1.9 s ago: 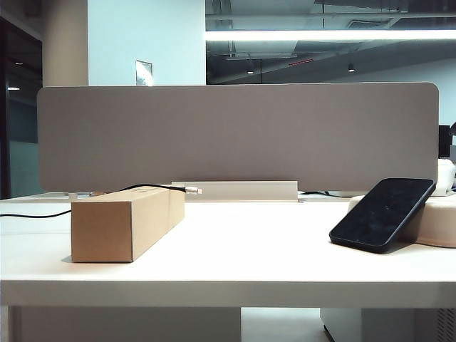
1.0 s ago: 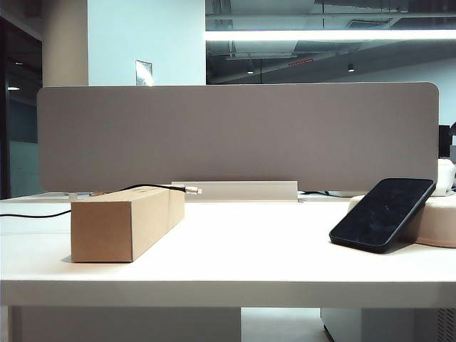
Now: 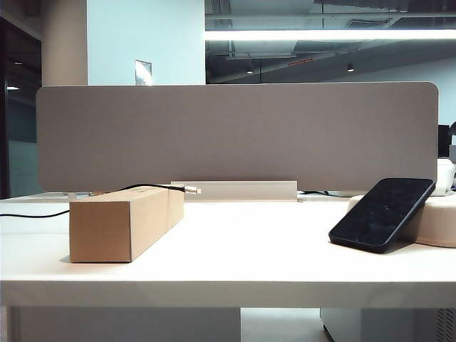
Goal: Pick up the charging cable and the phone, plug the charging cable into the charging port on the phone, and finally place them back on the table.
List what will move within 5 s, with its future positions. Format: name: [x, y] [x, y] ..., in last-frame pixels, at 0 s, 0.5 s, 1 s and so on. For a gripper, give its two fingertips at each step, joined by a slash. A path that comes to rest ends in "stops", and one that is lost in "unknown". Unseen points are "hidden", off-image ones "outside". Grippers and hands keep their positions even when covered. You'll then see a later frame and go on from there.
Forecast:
black smartphone: [383, 215] [383, 215] [383, 215] [383, 215] [383, 215] [383, 215] [383, 215] [382, 214] [376, 205] [371, 172] [372, 92]
robot's left gripper: outside outside outside [37, 53]/[38, 53] [48, 56]/[57, 53] [48, 50]/[57, 47] [48, 49]/[58, 47] [49, 38]/[59, 35] [50, 35]/[59, 32] [112, 56]/[119, 52] [160, 96]/[166, 94]
robot's right gripper: outside outside outside [424, 158]/outside [401, 189]/[451, 234] [373, 201]/[424, 246] [357, 205]/[403, 249] [364, 223]/[391, 246] [369, 223]/[372, 226] [355, 177]/[357, 179] [355, 107]/[357, 109]

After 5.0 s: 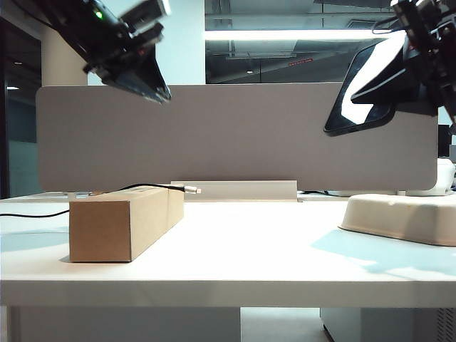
black smartphone: [372, 84] [379, 89] [384, 95] [384, 95] [384, 96] [385, 96] [385, 96] [383, 92] [379, 83] [370, 41] [361, 6]
black charging cable: [104, 195] [104, 195] [104, 195] [104, 195] [104, 195] [104, 195] [104, 195] [107, 184] [117, 157] [129, 138] [143, 97]
robot's left gripper: [161, 99]/[167, 98] [180, 128]/[185, 128] [191, 158]/[199, 169] [182, 174]/[187, 185] [181, 187]/[185, 196] [186, 189]/[190, 199] [187, 197]/[189, 201] [193, 195]/[193, 196] [217, 128]/[217, 128] [243, 79]/[243, 77] [286, 32]/[286, 30]
robot's right gripper: [356, 106]/[358, 108] [363, 107]/[365, 110] [366, 117]/[368, 120] [366, 117]/[368, 120] [366, 118]/[368, 120] [367, 118]/[369, 121] [367, 118]/[369, 121] [367, 118]/[369, 121] [364, 107]/[367, 110] [353, 52]/[355, 56] [351, 20]/[352, 24]

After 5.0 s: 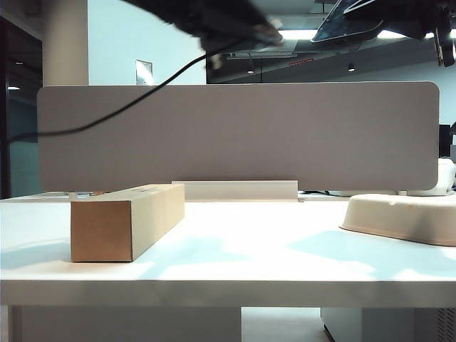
black smartphone: [361, 6] hidden hidden hidden hidden hidden hidden hidden hidden [364, 55] [383, 150]
black charging cable: [142, 97] [150, 100] [151, 105] [148, 105] [153, 112] [152, 111] [151, 112] [157, 119] [176, 146] [188, 180] [186, 216]
robot's left gripper: [281, 35]/[281, 33] [318, 10]/[319, 8] outside outside outside outside outside outside [315, 3]/outside [262, 39]/[266, 13] [193, 26]/[193, 25]
robot's right gripper: [351, 21]/[352, 25] outside outside outside outside outside outside outside outside [369, 54]/[371, 57] [379, 160]/[382, 163]

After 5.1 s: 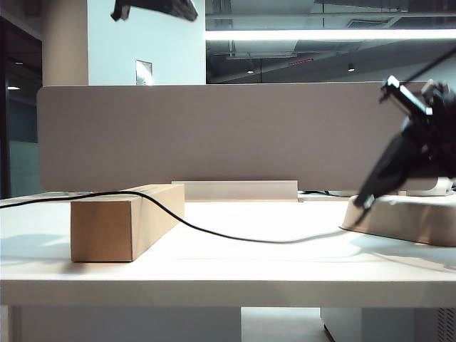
black smartphone: [387, 167] [392, 196] [393, 207] [403, 210] stops
robot's left gripper: [190, 16]/[191, 15] [156, 14]/[156, 13] [103, 2]/[104, 2] [50, 49]/[51, 49] [14, 96]/[15, 96] outside outside outside outside outside outside
robot's right gripper: [384, 178]/[387, 180] [390, 209]/[393, 211] [394, 220]/[402, 227] [395, 223]/[417, 240] [393, 222]/[443, 254] [414, 199]/outside outside outside outside outside outside

